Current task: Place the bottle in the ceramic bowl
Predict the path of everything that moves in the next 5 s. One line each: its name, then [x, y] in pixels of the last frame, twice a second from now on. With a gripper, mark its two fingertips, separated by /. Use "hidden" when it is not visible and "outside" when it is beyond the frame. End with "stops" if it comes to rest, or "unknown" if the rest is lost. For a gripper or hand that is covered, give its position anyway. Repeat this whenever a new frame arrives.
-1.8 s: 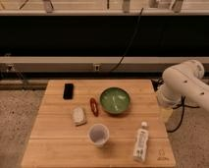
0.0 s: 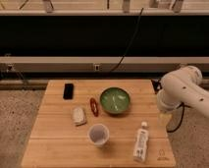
robot's right gripper: [160, 127]/[154, 103] [159, 134]/[150, 109] [156, 138]/[145, 113] [153, 142]/[141, 117] [151, 143]/[138, 119] [148, 146]/[134, 123] [147, 150]/[133, 127] [147, 154]/[133, 131] [148, 157]/[133, 134] [148, 159]/[135, 139] [144, 155]/[139, 147]

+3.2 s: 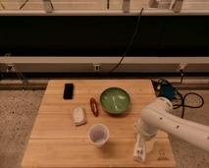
white plastic bottle: [141, 143] [142, 143] [142, 144] [142, 145] [143, 145] [143, 146] [143, 146] [144, 147] [144, 148] stops
robot's right gripper: [147, 152]/[132, 129] [147, 155]/[133, 132] [148, 158]/[133, 136] [147, 158]/[136, 142] [143, 152]/[141, 150] [143, 152]/[142, 151] stops

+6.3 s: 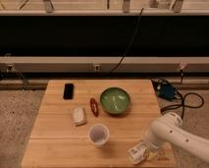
white plastic bottle: [145, 149] [145, 149] [146, 149] [146, 148] [146, 148] [148, 149] [148, 146] [145, 134] [142, 117] [133, 106] [122, 97]
robot's right gripper: [144, 152]/[143, 151] [144, 152]/[143, 151] [144, 152]/[143, 151] [144, 152]/[143, 151] [145, 151]/[144, 149] [146, 152]/[145, 150] [147, 151]/[146, 150] [144, 135]/[143, 134] [141, 121]/[140, 119] [133, 107]/[132, 106] [122, 102]/[118, 97]

